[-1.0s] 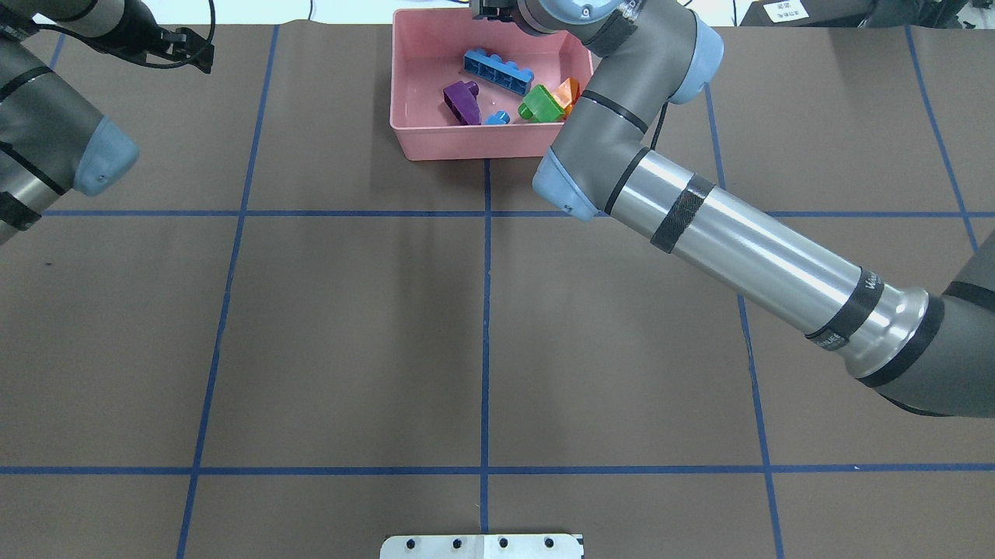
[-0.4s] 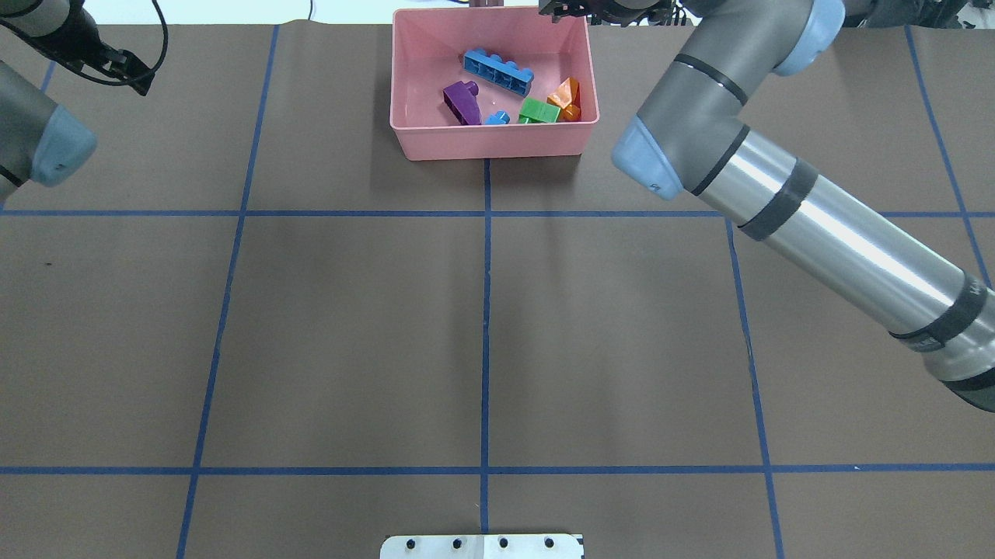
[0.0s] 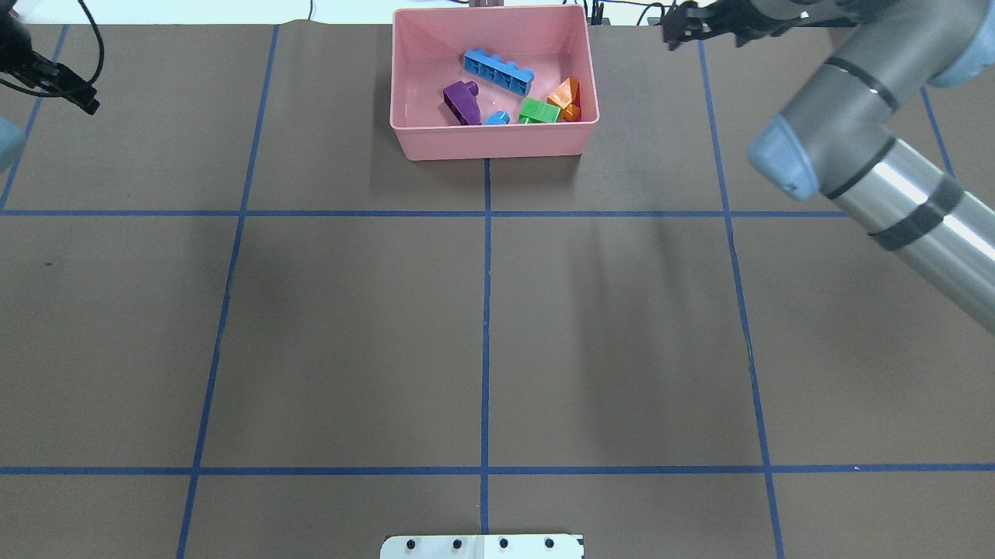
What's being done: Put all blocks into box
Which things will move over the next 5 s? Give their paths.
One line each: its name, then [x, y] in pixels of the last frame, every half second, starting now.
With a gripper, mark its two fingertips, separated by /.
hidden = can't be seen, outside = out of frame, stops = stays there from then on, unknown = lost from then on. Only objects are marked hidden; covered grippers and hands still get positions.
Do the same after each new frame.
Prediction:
robot's left gripper: [35, 97]/[87, 121] outside/[17, 139] outside/[2, 150] outside outside outside stops
robot's right gripper: [720, 48]/[783, 41] [945, 99]/outside outside outside outside outside outside outside outside outside outside

